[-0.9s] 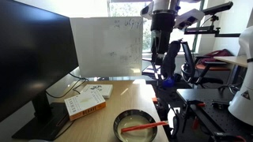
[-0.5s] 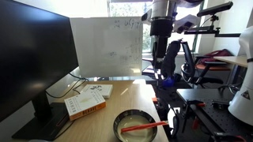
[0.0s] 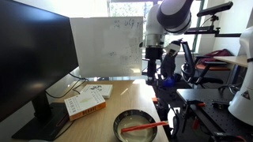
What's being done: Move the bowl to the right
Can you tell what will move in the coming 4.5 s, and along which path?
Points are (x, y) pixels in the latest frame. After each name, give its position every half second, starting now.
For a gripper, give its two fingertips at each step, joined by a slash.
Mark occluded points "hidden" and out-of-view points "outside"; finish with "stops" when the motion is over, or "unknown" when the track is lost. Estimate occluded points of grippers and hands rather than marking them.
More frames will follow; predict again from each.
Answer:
black-rimmed bowl: (135, 127) (135, 127) (135, 127) (132, 128) (120, 123) (120, 107) (133, 100) (132, 103) (132, 101) (127, 100)
red chopstick packet: (144, 127) (144, 127) (144, 127) (141, 127) (129, 123) (125, 111) (134, 105) (133, 109) (132, 107) (126, 104)
gripper: (151, 82)/(150, 85) (144, 105)/(138, 108) (139, 116)/(131, 119) (136, 120)/(132, 121) (131, 118)/(129, 118) (133, 106)/(131, 106) (149, 100)/(147, 100) (147, 104)/(145, 104) (146, 102)/(145, 102) (141, 101)/(139, 100)

